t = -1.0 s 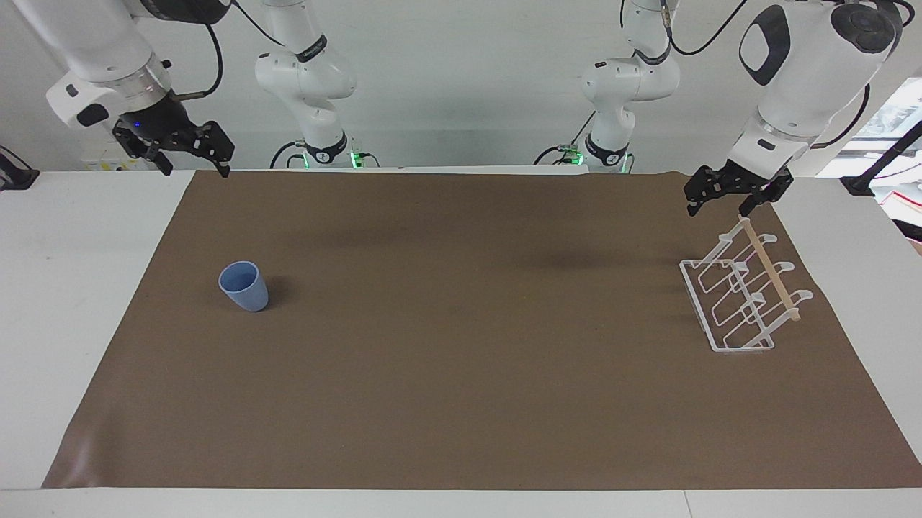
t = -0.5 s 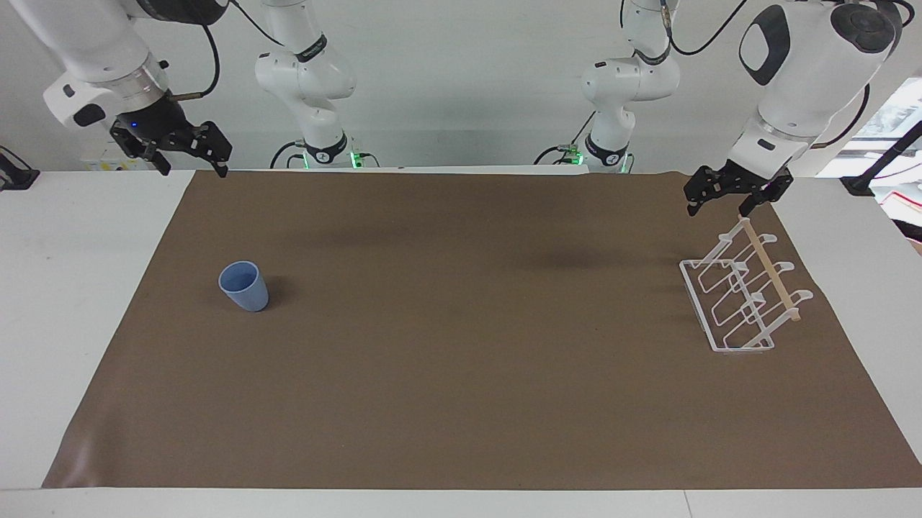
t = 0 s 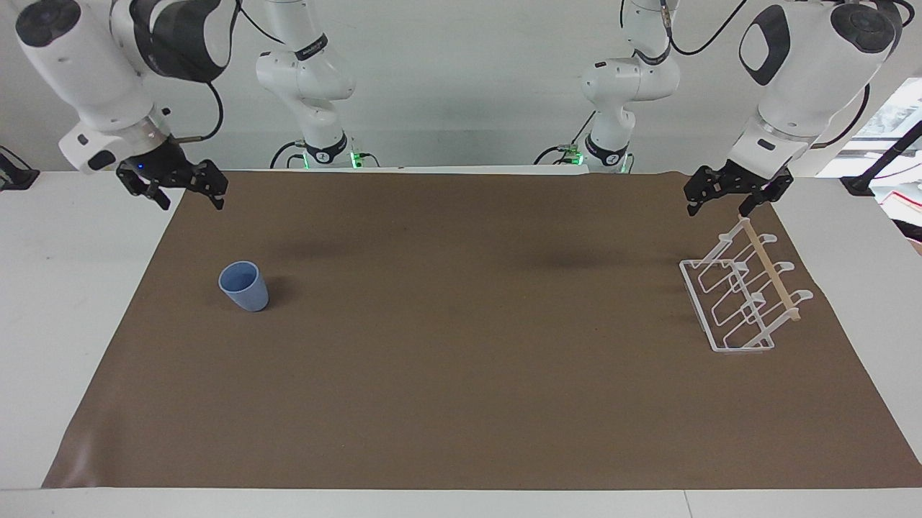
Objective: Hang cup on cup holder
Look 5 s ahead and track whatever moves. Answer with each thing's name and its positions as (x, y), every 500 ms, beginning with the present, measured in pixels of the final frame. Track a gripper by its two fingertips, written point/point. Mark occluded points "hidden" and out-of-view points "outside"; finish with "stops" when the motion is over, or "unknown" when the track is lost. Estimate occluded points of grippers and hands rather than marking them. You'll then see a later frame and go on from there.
blue plastic cup: (244, 286) (244, 286) (244, 286) (245, 285) (260, 265) (323, 230) (408, 205) (471, 192) (502, 187) (511, 186) (510, 186)
robot's left gripper: (693, 211)/(742, 211) (693, 211)/(741, 211) (687, 209)/(736, 210) (696, 209)/(742, 205) (700, 210)/(745, 204) (707, 216)/(745, 201) (644, 226)/(660, 198) (586, 216)/(582, 181) (533, 195)/(526, 159) (524, 205)/(518, 168) (507, 207)/(503, 177)
robot's right gripper: (170, 205)/(220, 205) (195, 271)/(238, 269) (212, 284)/(246, 281) (227, 288)/(240, 286) (231, 277)/(233, 276) (320, 236)/(322, 235) (407, 213)/(408, 211) (467, 202)/(467, 201) (501, 196)/(502, 195) stops

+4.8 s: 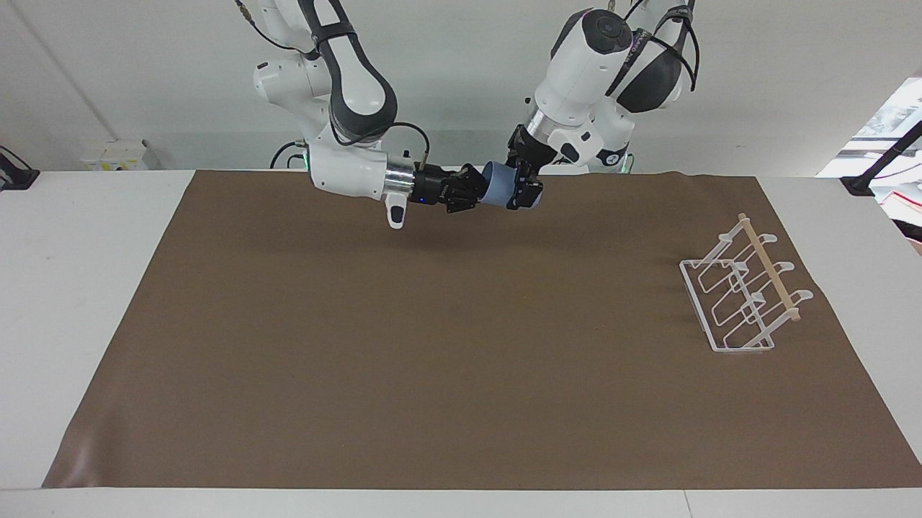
blue plastic cup: (511, 186) (507, 186) (531, 193) (611, 212) (725, 251) (771, 281) (778, 289) (777, 290) (758, 300) (742, 311) (741, 310)
robot's left gripper: (511, 207)/(506, 171) (506, 207)/(502, 177) (526, 212)/(521, 181) (631, 235)/(627, 204) (740, 278)/(742, 241) (779, 301)/(777, 262) (780, 311)/(776, 273) (784, 309)/(778, 272) (780, 311)/(775, 275) (784, 312)/(773, 268) (783, 255)/(792, 208)
robot's right gripper: (502, 197)/(502, 196) (499, 198)/(500, 196) (484, 216)/(499, 197) (411, 266)/(435, 248) (323, 285)/(358, 269) (193, 242)/(244, 234) (163, 173)/(217, 172) (181, 172)/(235, 171) stops

